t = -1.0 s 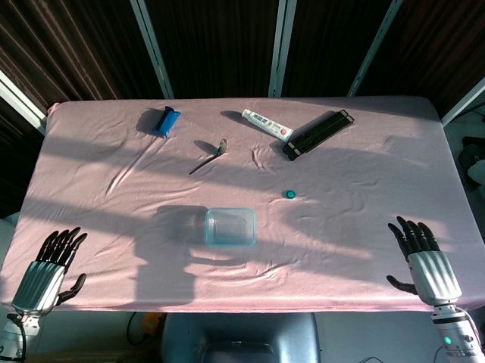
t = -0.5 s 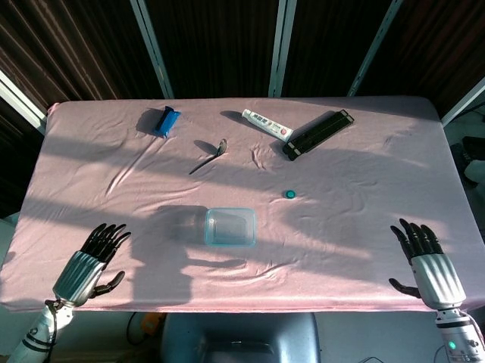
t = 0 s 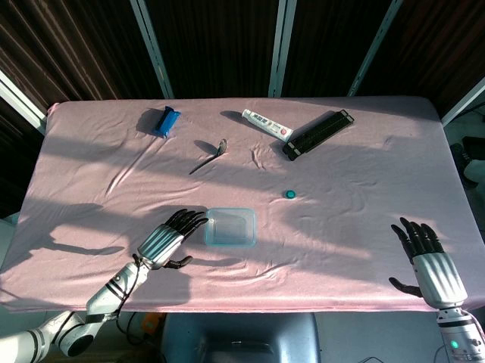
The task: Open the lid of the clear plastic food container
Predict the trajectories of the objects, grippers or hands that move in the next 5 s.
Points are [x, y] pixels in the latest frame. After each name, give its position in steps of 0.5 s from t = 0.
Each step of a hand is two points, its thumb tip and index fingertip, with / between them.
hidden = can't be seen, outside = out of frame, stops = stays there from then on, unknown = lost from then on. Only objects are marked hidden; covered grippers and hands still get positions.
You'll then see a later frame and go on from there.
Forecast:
translucent blue container lid: [230, 227] [230, 227] [231, 226] [232, 225] [236, 227] [244, 233] stops
clear plastic food container: [230, 228] [230, 228] [231, 227] [232, 226] [236, 228] [244, 234] stops
left robot hand: [191, 258]/[208, 219] [212, 252]/[230, 216] [212, 246]/[229, 209] [214, 244]/[229, 206] [219, 246]/[234, 206] [227, 251]/[243, 212] stops
right robot hand: [390, 279]/[392, 225] [392, 278]/[395, 224] [393, 278]/[397, 224] [393, 279]/[396, 224] [380, 277]/[377, 224] [335, 268]/[321, 224] [295, 265]/[283, 244] [272, 263]/[264, 248] [265, 261]/[258, 248] stops

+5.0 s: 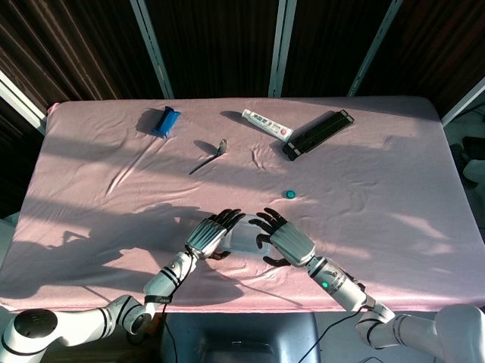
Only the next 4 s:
translucent blue container lid: [246, 234] [246, 233] [246, 232] [248, 231] [251, 234] [251, 237] [253, 236] [264, 230] [296, 220]
clear plastic food container: [246, 234] [246, 234] [246, 234] [247, 235] [250, 240] [250, 243] [252, 243] [256, 245] [256, 246]
left robot hand: [230, 252]/[246, 214] [230, 252]/[246, 215] [228, 251]/[245, 216] [228, 251]/[245, 218] [229, 254]/[249, 224] [227, 256]/[250, 225] [225, 253]/[246, 223] [217, 242]/[234, 211] [194, 235]/[208, 202]
right robot hand: [264, 258]/[260, 247] [262, 256]/[260, 246] [262, 254]/[260, 243] [264, 250]/[262, 238] [266, 247]/[263, 236] [262, 247]/[262, 240] [264, 245]/[269, 243] [275, 239]/[282, 238] [306, 230]/[311, 228]

